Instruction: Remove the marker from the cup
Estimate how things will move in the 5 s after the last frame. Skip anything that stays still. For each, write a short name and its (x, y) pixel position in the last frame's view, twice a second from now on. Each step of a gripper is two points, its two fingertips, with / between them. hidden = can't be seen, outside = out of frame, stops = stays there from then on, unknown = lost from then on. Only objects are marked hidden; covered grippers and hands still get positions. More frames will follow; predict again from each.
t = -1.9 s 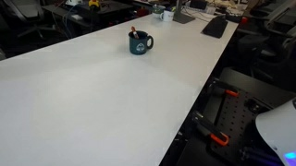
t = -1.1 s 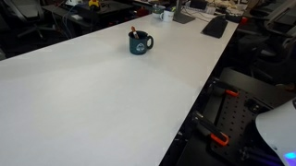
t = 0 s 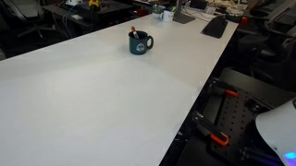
gripper: outside outside outside outside outside outside outside/(150, 6) (163, 6)/(153, 15) (162, 8)/(152, 16) (155, 19)/(144, 28) (147, 25)/(136, 34)

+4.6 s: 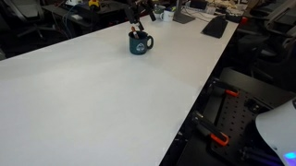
marker with orange-brown cap: (137, 38) (137, 38) (137, 38) (138, 38) (139, 37) (139, 36) (137, 29) (134, 20) (131, 23) (136, 33) (148, 45)
gripper: (153, 21)/(142, 30) (146, 25)/(135, 34) (144, 27)/(133, 35) (142, 31)/(136, 36) (139, 31)/(137, 33) (139, 31)/(136, 33) (137, 20)/(135, 21) (133, 11)/(131, 12) (129, 14)/(127, 16) (132, 22)/(130, 24) (147, 38)/(146, 40)

